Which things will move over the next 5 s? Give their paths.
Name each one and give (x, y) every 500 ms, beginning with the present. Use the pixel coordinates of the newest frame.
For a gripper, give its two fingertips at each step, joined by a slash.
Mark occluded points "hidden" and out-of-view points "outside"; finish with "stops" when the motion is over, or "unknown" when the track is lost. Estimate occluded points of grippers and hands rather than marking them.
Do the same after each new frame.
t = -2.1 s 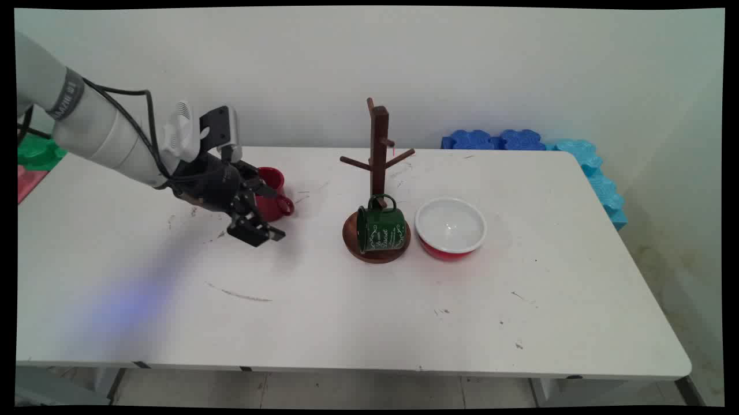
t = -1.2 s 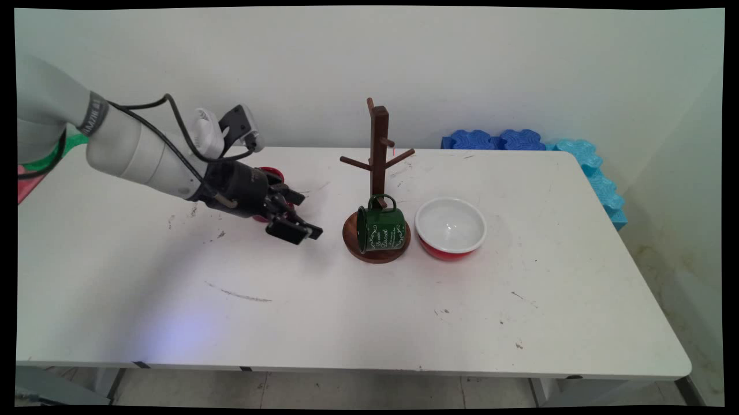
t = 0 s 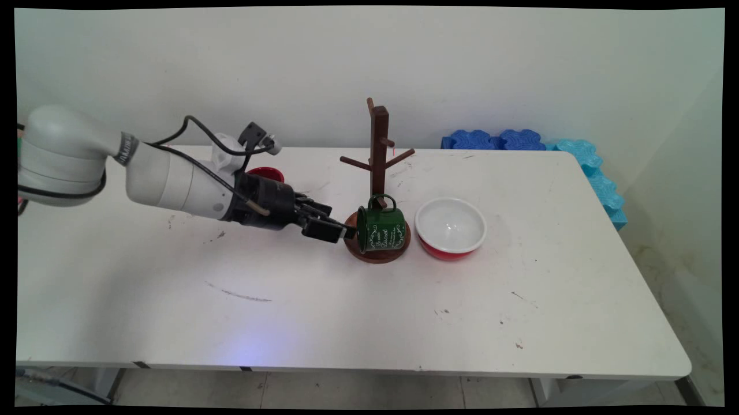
robot gripper: (354, 234)/(331, 211) (364, 235)/(340, 213) (368, 236)/(345, 215) (375, 236)/(353, 216) (382, 237)/(360, 217) (386, 237)/(368, 219) (383, 233)/(375, 225) (382, 232)/(378, 228) (384, 233)/(379, 229) stops

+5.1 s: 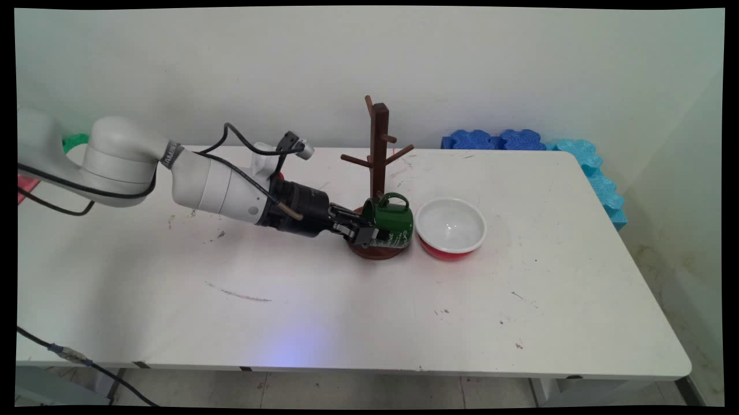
green mug: (388, 222) (390, 228) (387, 234) (374, 235) (356, 232) (337, 227) (316, 225) (295, 226) (278, 231) (262, 236) (249, 239)
robot gripper: (388, 236)/(383, 233) (389, 243)/(384, 239) (384, 250)/(380, 246) (367, 252)/(365, 248) (349, 248)/(346, 243) (329, 243)/(327, 239) (307, 242)/(305, 237) (284, 242)/(283, 238) (267, 247)/(267, 243) (250, 252)/(250, 247) (238, 255)/(238, 250)

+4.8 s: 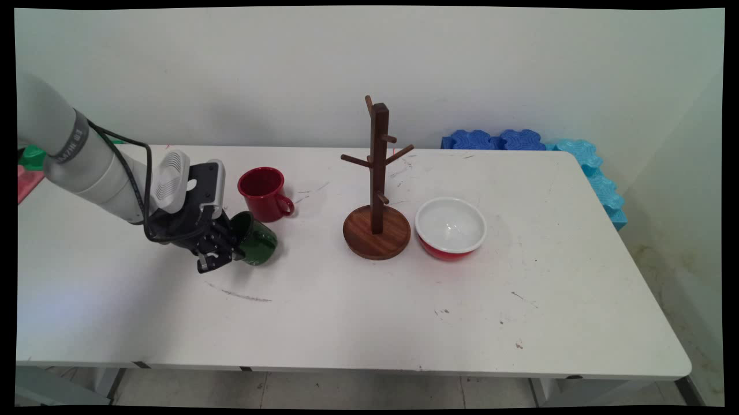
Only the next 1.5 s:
robot gripper: (240, 255)/(240, 250) (236, 255)/(236, 250) (233, 257)/(235, 245) (227, 269)/(238, 234)

